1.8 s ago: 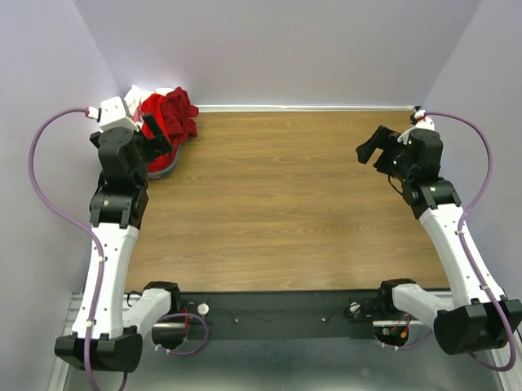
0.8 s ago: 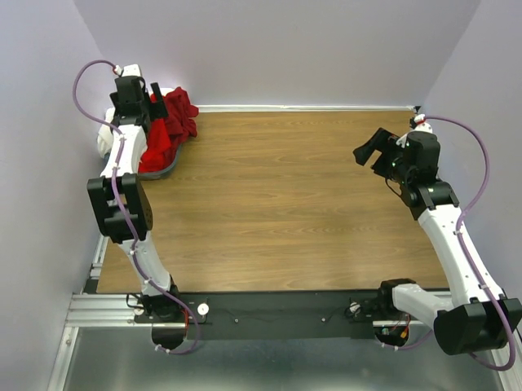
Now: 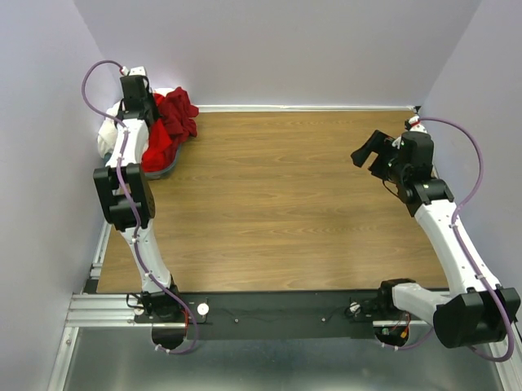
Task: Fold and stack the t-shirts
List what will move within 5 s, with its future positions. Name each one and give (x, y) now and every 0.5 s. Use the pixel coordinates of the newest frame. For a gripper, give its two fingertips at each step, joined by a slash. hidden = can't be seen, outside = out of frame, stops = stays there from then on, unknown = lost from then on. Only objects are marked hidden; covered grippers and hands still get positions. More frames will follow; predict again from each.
bright red t-shirt: (157, 134) (149, 127) (142, 119) (144, 132) (146, 138) (148, 139) (149, 140) (144, 130) (139, 106) (133, 80) (164, 83)
white t-shirt: (127, 122) (127, 123) (127, 125) (131, 127) (132, 128) (131, 129) (130, 129) stops
robot's left gripper: (150, 114)/(150, 114) (110, 81)/(110, 81) (96, 61)/(96, 61) (100, 64)/(104, 63) (110, 97)/(121, 93) (116, 127)/(130, 122) (120, 124)/(124, 122) (112, 93)/(112, 93) (92, 13)/(92, 13) outside outside
robot's right gripper: (354, 154)/(377, 165) (351, 156)/(373, 166) (349, 156)/(371, 167) (349, 156)/(370, 167) (349, 162)/(370, 172) (349, 164)/(370, 175) (347, 169)/(368, 180) (345, 170)/(366, 181) (344, 162)/(365, 173) (343, 159)/(363, 170) (342, 159)/(362, 169)

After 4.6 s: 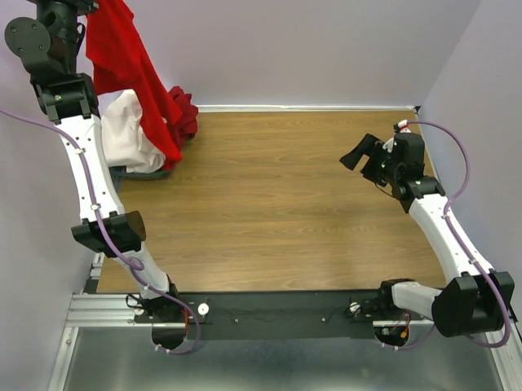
bright red t-shirt: (130, 75) (173, 85) (223, 111) (274, 170) (276, 186) (276, 186) (276, 186) (277, 186) (278, 187) (287, 179) (289, 174)
robot's left gripper: outside outside outside (227, 79)/(250, 79) (236, 158)/(258, 158) (242, 197)/(264, 196) (252, 204)/(271, 203) (259, 207)/(274, 207) (267, 205)/(267, 205) (240, 159)/(240, 159) (208, 136)/(208, 136)
robot's right gripper: (343, 159)/(363, 170) (342, 158)/(362, 169) (344, 148)/(364, 159) (344, 157)/(364, 167) (332, 190)/(350, 200) (336, 202)/(355, 214) (340, 207)/(358, 218) (342, 208)/(356, 216) (345, 210)/(345, 210) (355, 184)/(355, 184) (401, 145)/(401, 145)

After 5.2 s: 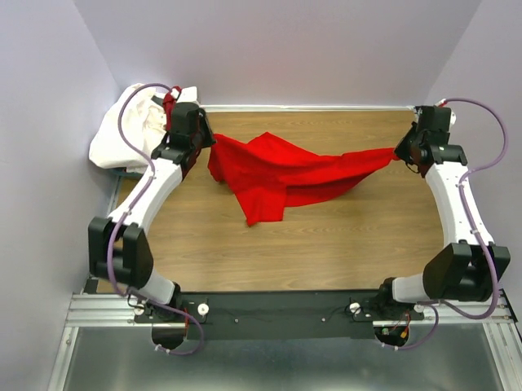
robot's left gripper: (205, 132)/(212, 131) (219, 170)/(238, 168) (225, 214)/(242, 212) (242, 217)/(257, 217) (250, 218)/(259, 218) (255, 215)/(255, 215) (222, 197)/(222, 197) (209, 204)/(221, 203) (205, 206)/(217, 205) (210, 204)/(220, 203) (217, 202)/(217, 202)
robot's right gripper: (400, 152)/(400, 152) (392, 178)/(392, 178) (387, 190)/(387, 190) (385, 189)/(385, 189) (385, 185)/(385, 185) (384, 185)/(384, 185) (382, 187)/(382, 187) (379, 189)/(379, 189) stops

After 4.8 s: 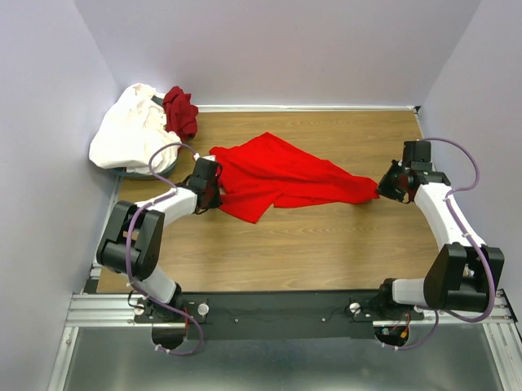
bright red t-shirt: (281, 176) (279, 174) (271, 173) (274, 180) (276, 185) (277, 187) (277, 187) (272, 182) (264, 164) (253, 134) (250, 129)
robot's left gripper: (215, 202)/(217, 202) (208, 187)/(208, 187) (173, 165)/(173, 165) (171, 175)/(171, 175) (172, 181)/(172, 181) (173, 182)/(173, 182) (174, 182)/(174, 182) (174, 180)/(174, 180) (162, 109)/(162, 109) (139, 50)/(139, 50) (88, 12)/(88, 12)
robot's right gripper: (377, 191)/(377, 191) (377, 190)/(377, 190) (373, 197)/(373, 197) (361, 218)/(361, 218) (346, 226)/(356, 234) (346, 238)/(355, 245) (347, 247)/(355, 253) (344, 244)/(344, 244) (343, 157)/(343, 157) (374, 78)/(374, 78) (432, 50)/(432, 50)

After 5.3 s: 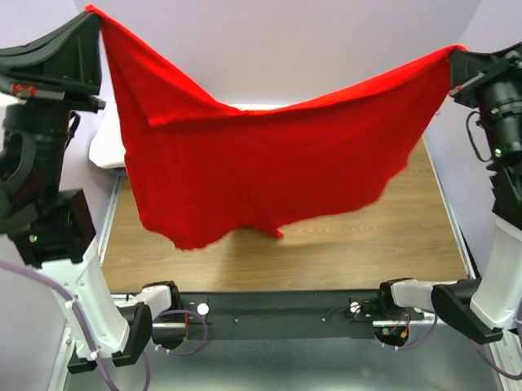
bright red t-shirt: (254, 148) (278, 172) (284, 120) (285, 137) (292, 191) (305, 208) (305, 209) (305, 208) (305, 204) (304, 200) (300, 192)
robot's left gripper: (89, 6)/(89, 6) (176, 36)/(176, 36) (130, 26)/(130, 26) (35, 49)/(35, 49) (156, 8)/(156, 8) (242, 72)/(264, 73) (242, 115)/(267, 115) (235, 180)/(258, 178) (239, 185)/(261, 182) (236, 173)/(257, 168) (232, 157)/(253, 153)
robot's right gripper: (451, 50)/(451, 50) (393, 75)/(393, 75) (438, 61)/(438, 61) outside (453, 75)/(453, 75) (381, 112)/(401, 124) (359, 142)/(382, 153) (343, 178)/(365, 188) (340, 188)/(362, 198) (337, 183)/(358, 194) (331, 171)/(351, 182)

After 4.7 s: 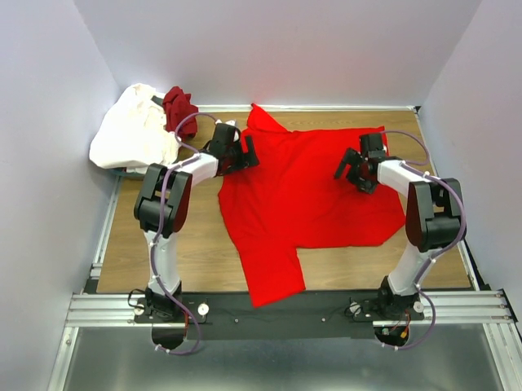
bright red t-shirt: (303, 195) (299, 190) (294, 184) (295, 184) (296, 183) (295, 178) (293, 174) stops
robot's left gripper: (236, 167)/(257, 162) (228, 149)/(249, 145) (228, 132)/(248, 130) (232, 152)/(255, 151) (232, 183)/(254, 180) (232, 169)/(253, 166) (226, 164)/(247, 161) (218, 206)/(242, 201) (224, 238)/(247, 233) (226, 259)/(244, 255) (232, 258)/(240, 256)
robot's right gripper: (335, 178)/(356, 189) (329, 166)/(348, 177) (325, 160)/(343, 171) (332, 162)/(353, 172) (335, 192)/(356, 202) (333, 191)/(354, 201) (328, 186)/(349, 196) (325, 184)/(345, 195) (326, 179)/(347, 191) stops

